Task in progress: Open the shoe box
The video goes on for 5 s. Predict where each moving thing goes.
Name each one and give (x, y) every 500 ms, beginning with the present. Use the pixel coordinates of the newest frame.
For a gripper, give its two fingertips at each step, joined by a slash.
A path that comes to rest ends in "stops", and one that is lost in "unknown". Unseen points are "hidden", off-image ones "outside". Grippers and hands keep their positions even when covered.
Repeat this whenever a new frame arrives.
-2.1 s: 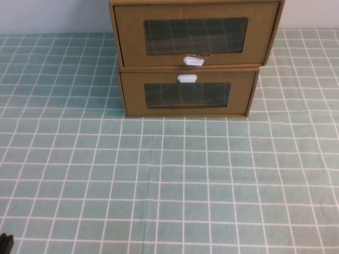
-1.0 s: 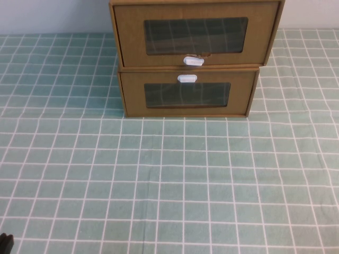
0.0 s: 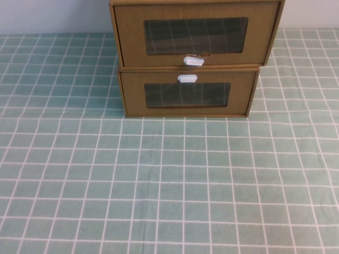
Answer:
brown cardboard shoe box drawer with window: (197, 36) (197, 36) (197, 36) (197, 36) (197, 37) (197, 38) (197, 38) (197, 40) (196, 43) stops
right gripper: outside outside outside outside (248, 66)/(249, 73) (241, 56)/(240, 68) (226, 46)/(224, 66) (207, 64)/(203, 84) (200, 72)/(198, 90) (196, 62)/(194, 80) (193, 58)/(192, 74)

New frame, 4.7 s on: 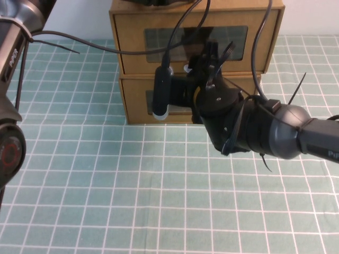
brown cardboard shoe box drawer with window: (196, 43) (196, 43) (195, 42) (195, 43) (194, 47) (193, 58) (192, 70) (191, 76) stops
right gripper: (194, 58)/(193, 76) (193, 58)/(191, 73) (191, 58)/(190, 69) (191, 62)/(190, 71) (190, 67)/(188, 76) (188, 92)/(187, 101) (187, 122)/(185, 131) (184, 130)/(179, 147) (186, 123)/(177, 155) (282, 79)/(276, 94) outside

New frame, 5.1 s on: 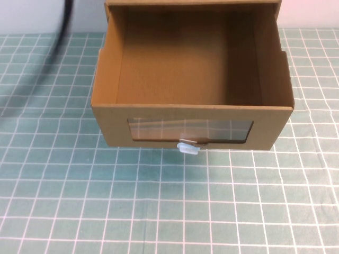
left gripper: outside (7, 105)/(16, 111) (13, 115)/(23, 120) outside outside (3, 231)/(11, 232) (4, 234)/(12, 235) stops

